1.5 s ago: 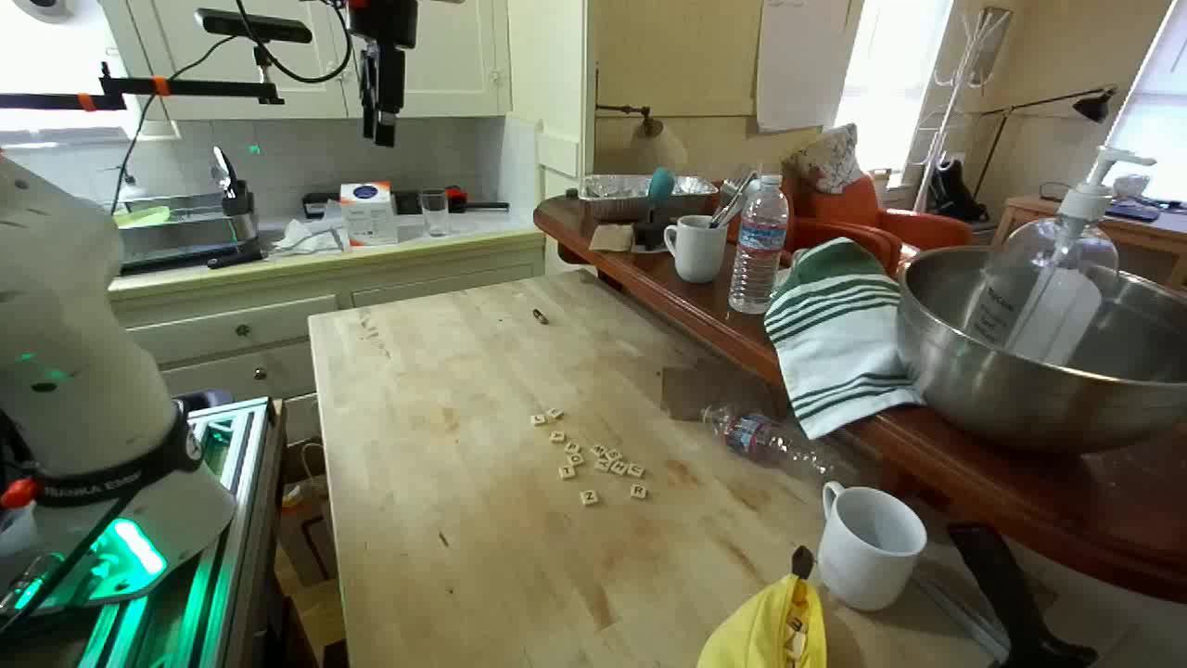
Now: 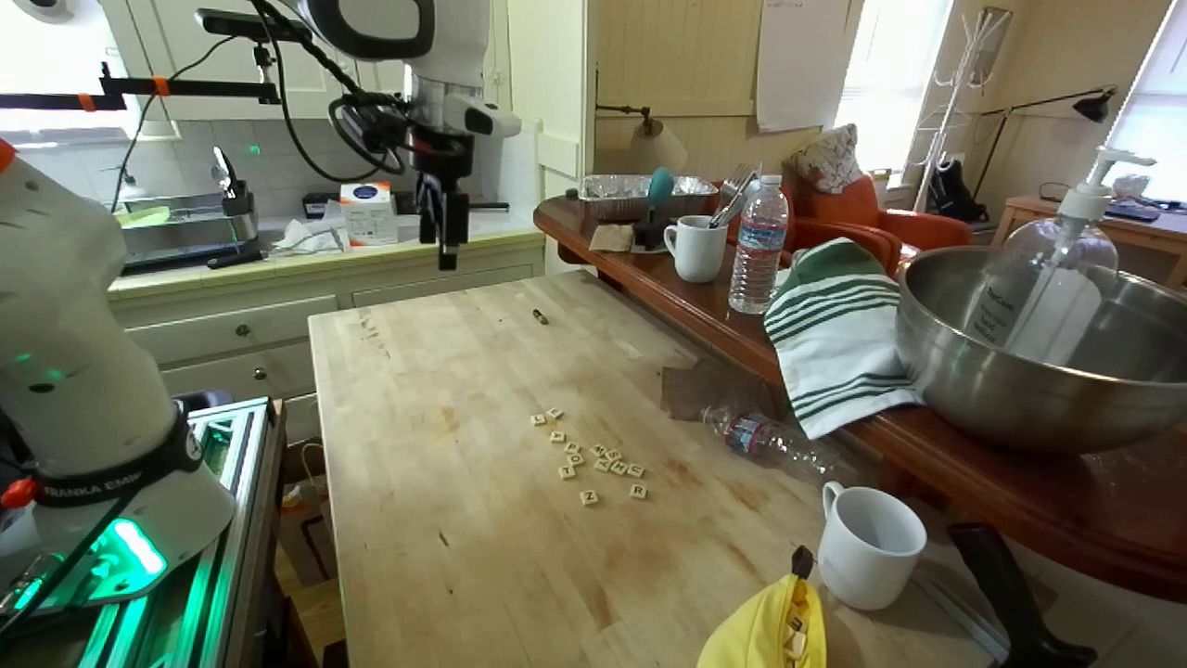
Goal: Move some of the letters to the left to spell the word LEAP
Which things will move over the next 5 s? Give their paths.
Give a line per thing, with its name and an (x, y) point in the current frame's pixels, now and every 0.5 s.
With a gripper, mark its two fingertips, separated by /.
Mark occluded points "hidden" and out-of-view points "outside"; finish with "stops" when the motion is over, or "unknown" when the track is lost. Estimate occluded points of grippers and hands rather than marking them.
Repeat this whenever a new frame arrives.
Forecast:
gripper: (448, 270)/(429, 245) (462, 301)/(443, 273) (464, 303)/(444, 278) (509, 340)/(473, 324) (522, 376)/(504, 369) (530, 397)/(530, 397) (538, 410)/(537, 410) (538, 423)/(538, 422) stops

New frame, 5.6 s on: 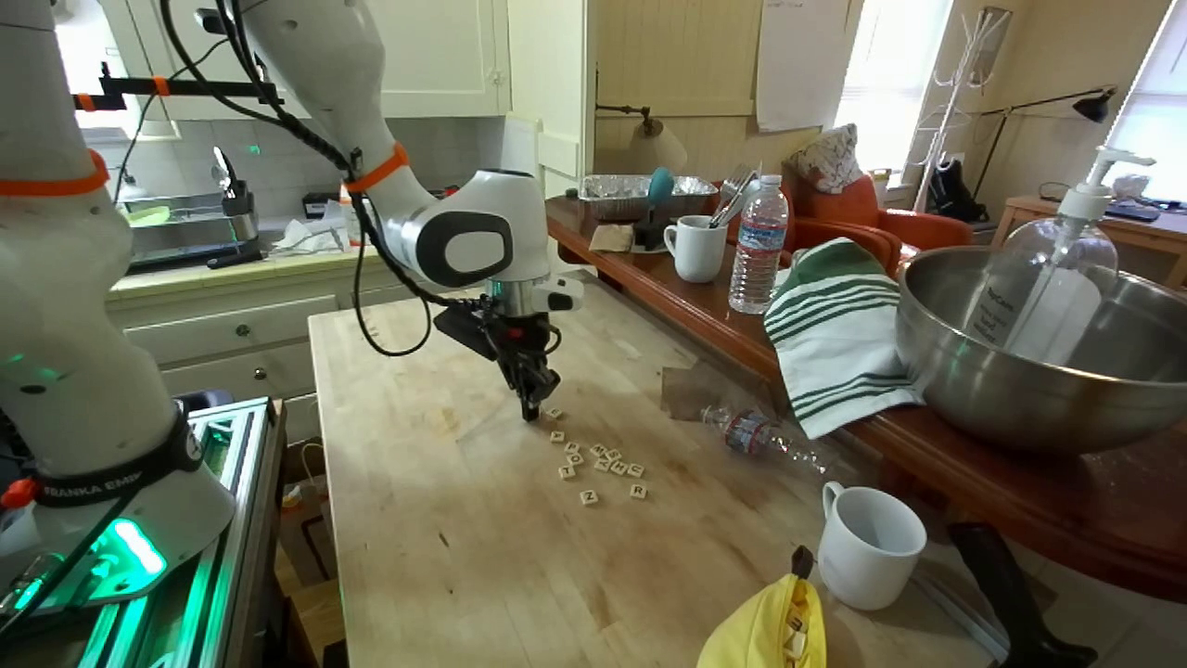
gripper: (533, 418)/(532, 417) (535, 415)/(534, 415) (538, 413)/(537, 413) (539, 413)/(539, 413) (540, 413)/(539, 413) (542, 401)/(542, 401) (540, 386)/(539, 386) (543, 397)/(543, 396) (543, 410)/(543, 410) (549, 410)/(548, 410) (567, 425)/(567, 425)

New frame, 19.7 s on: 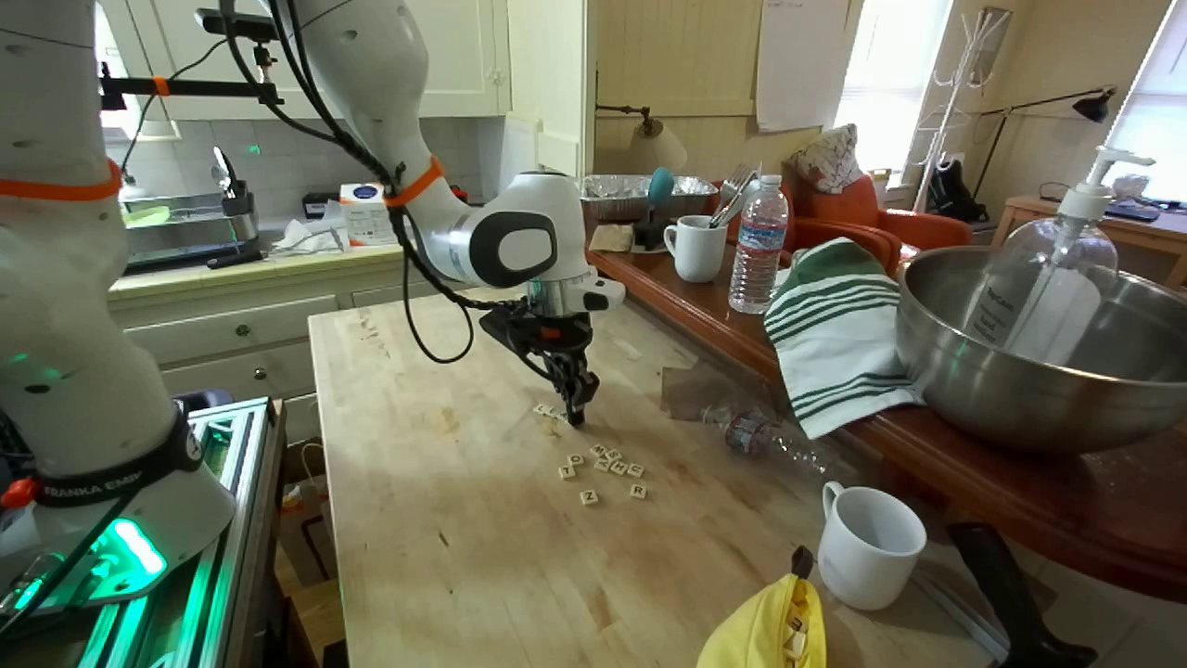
gripper: (578, 423)/(577, 422) (577, 422)/(577, 422) (581, 416)/(580, 416) (584, 408)/(583, 408) (591, 410)/(591, 410) (598, 423)/(598, 423) (602, 424)/(601, 424) (602, 425)/(602, 425) (602, 427)/(602, 427) (585, 419)/(585, 418) (571, 409)/(571, 409)

